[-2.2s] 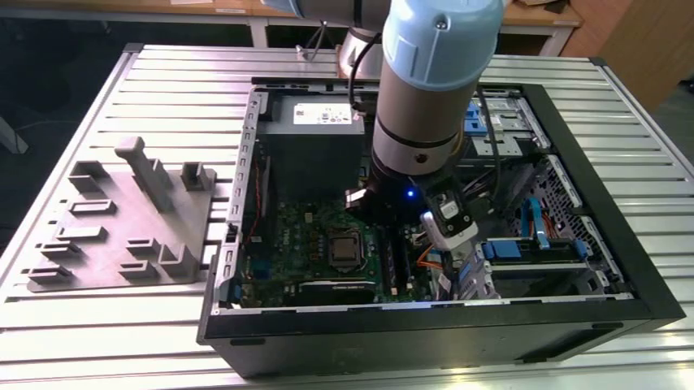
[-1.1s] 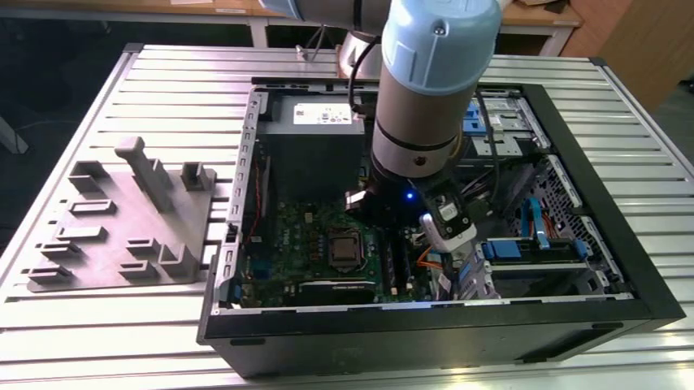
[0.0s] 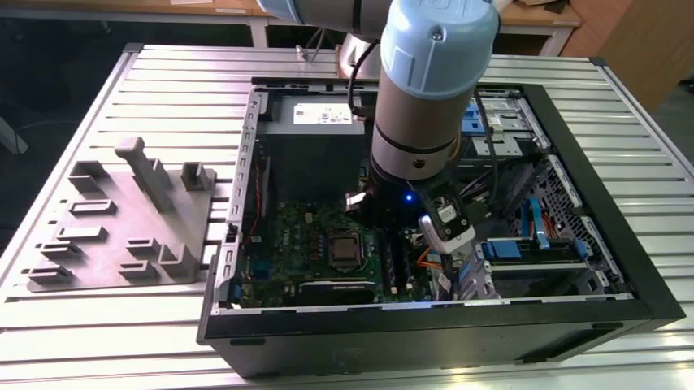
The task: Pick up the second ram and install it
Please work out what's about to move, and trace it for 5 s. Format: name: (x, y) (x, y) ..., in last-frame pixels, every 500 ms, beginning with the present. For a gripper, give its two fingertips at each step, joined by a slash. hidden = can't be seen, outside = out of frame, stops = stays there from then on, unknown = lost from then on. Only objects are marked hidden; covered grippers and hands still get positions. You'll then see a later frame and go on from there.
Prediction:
gripper: (392, 244)/(392, 244) (395, 244)/(389, 244) (398, 243)/(387, 243) (400, 234)/(389, 235) (401, 231)/(390, 231) (401, 231)/(390, 231) (396, 231)/(395, 231) stops

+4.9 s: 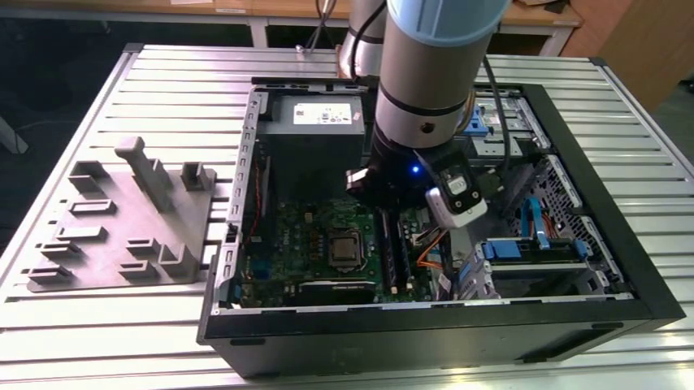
gripper: (395, 226)/(395, 226) (394, 221)/(394, 221) (393, 215)/(393, 215) (392, 210)/(392, 210) stops

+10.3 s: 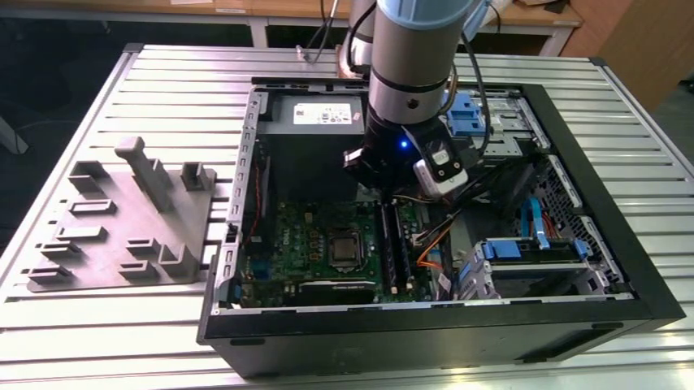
gripper: (389, 206)/(389, 206) (390, 210)/(390, 210) (391, 218)/(391, 218) (392, 227)/(392, 227) (394, 235)/(393, 235) (394, 239)/(394, 239) (394, 239)/(394, 239) (395, 241)/(395, 241) (396, 248)/(396, 248) (397, 256)/(397, 256) (398, 260)/(397, 260)

